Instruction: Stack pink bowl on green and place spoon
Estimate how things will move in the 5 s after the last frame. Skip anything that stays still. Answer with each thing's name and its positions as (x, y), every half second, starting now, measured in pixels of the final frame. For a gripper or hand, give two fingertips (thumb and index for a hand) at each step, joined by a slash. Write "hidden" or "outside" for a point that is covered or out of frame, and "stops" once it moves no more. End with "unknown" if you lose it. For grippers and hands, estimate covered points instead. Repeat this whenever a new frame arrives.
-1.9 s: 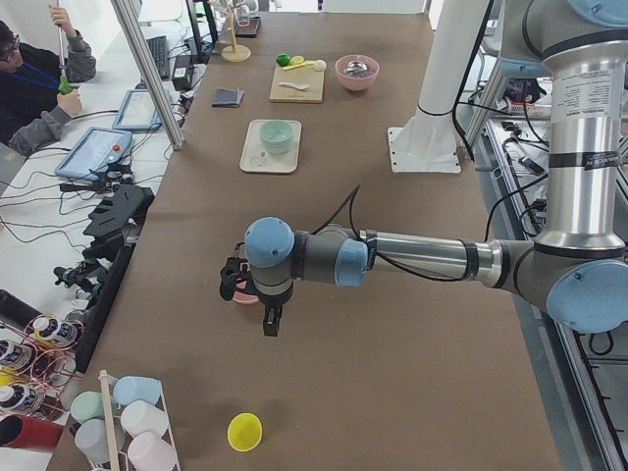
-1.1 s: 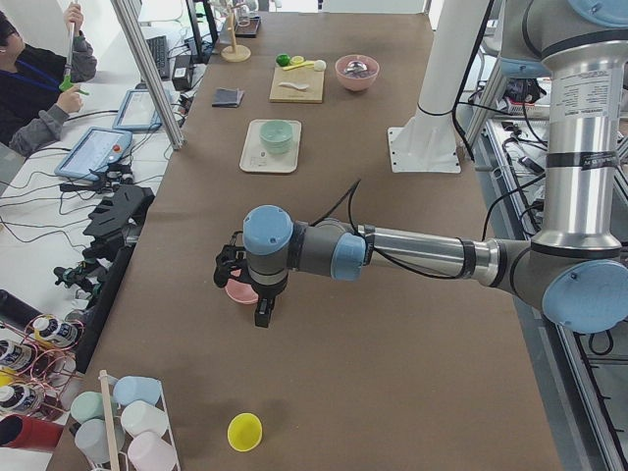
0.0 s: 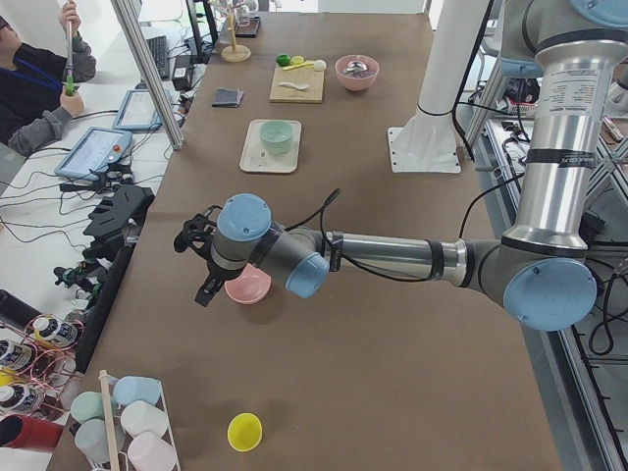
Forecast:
small pink bowl: (247, 285) (247, 285) (247, 285) (247, 285) (247, 286) (249, 277) (254, 238) (260, 200) (268, 164) (278, 128) (276, 125)
hand on the left: (66, 8)/(70, 3) (66, 8)/(74, 5) (66, 9)/(77, 5) (66, 9)/(75, 4) (55, 9)/(55, 4) (47, 10)/(40, 5) (47, 13)/(40, 10) (47, 17)/(39, 15) stops
hand on the right: (66, 92)/(77, 92) (66, 91)/(78, 91) (66, 90)/(78, 90) (64, 88)/(78, 88) (72, 93)/(84, 94) (79, 97)/(89, 99) (82, 100)/(93, 103) (86, 103)/(96, 107) stops
robot's left gripper: (205, 300)/(227, 271) (208, 312)/(229, 283) (220, 320)/(235, 293) (230, 322)/(243, 296) (235, 317)/(244, 300) (242, 305)/(243, 302) (243, 270)/(243, 268) (257, 213)/(258, 211) (275, 162)/(275, 161) (281, 137)/(281, 136) (275, 138)/(275, 137)
robot's right gripper: outside (304, 9)/outside (303, 25)/(300, 16) stops

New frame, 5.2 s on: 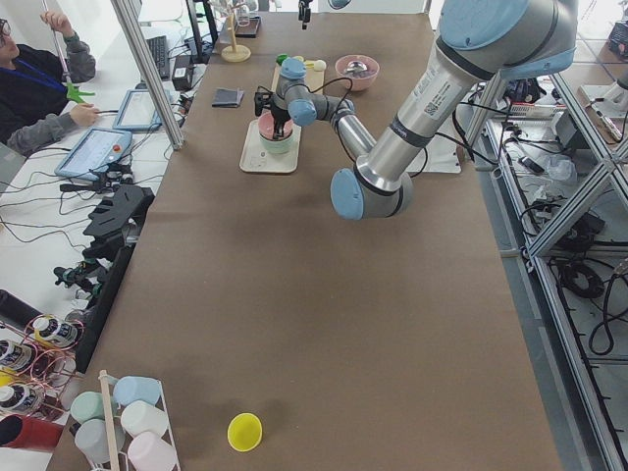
robot's left gripper: (275, 139)/(275, 138) (274, 143)/(274, 142) (275, 143)/(275, 142) (276, 143)/(276, 142) (277, 143)/(277, 139) (278, 141)/(279, 123) (272, 159)/(278, 140) (244, 219)/(258, 197) (224, 273)/(243, 248) (224, 282)/(244, 256) (226, 285)/(245, 259)
robot's right gripper: (306, 29)/(302, 20) (306, 29)/(303, 20) (306, 29)/(303, 20) (306, 29)/(303, 20) (306, 29)/(303, 20) (306, 29)/(303, 20) (303, 40)/(301, 32) (295, 62)/(297, 54) (290, 85)/(294, 75) (287, 87)/(292, 78) (288, 85)/(289, 83)

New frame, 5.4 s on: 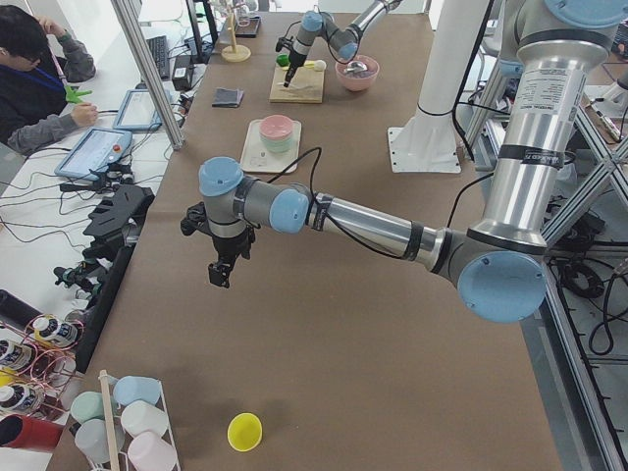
white spoon: (294, 85) (286, 98) (278, 111) (272, 121) (275, 122) (275, 122) (274, 123) stops
robot's left gripper: (226, 285)/(245, 259) (226, 285)/(245, 259) (227, 286)/(246, 260) (227, 286)/(246, 260) (227, 286)/(246, 260) (227, 286)/(247, 261) (227, 287)/(247, 261) (228, 288)/(246, 261) (233, 301)/(246, 272) (263, 321)/(271, 288) (282, 331)/(289, 297)
robot's right gripper: (285, 86)/(286, 84) (274, 99)/(276, 97) (262, 111)/(265, 109) (262, 120)/(265, 118) (265, 120)/(267, 117) (266, 120)/(268, 117) (265, 120)/(268, 117) (260, 120)/(270, 107) (258, 104)/(266, 90) (261, 75)/(265, 62) (269, 41)/(271, 30)

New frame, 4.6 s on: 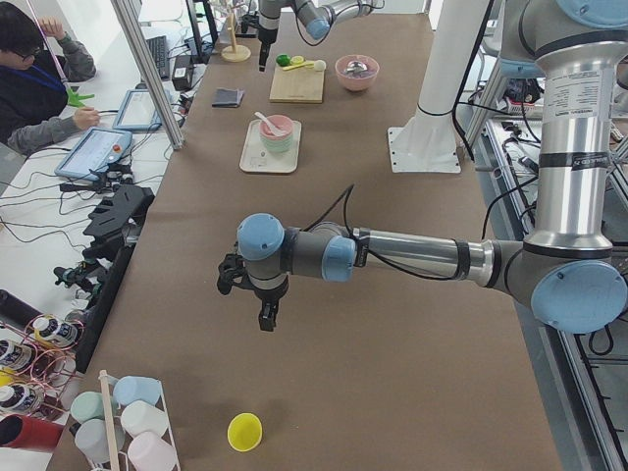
robot's left gripper: (271, 324)/(278, 290) (282, 333)/(290, 298) (287, 340)/(294, 304) (298, 352)/(303, 316) stops
robot's right gripper: (262, 70)/(265, 57) (274, 34)/(274, 23) (306, 10)/outside (329, 3)/outside stops

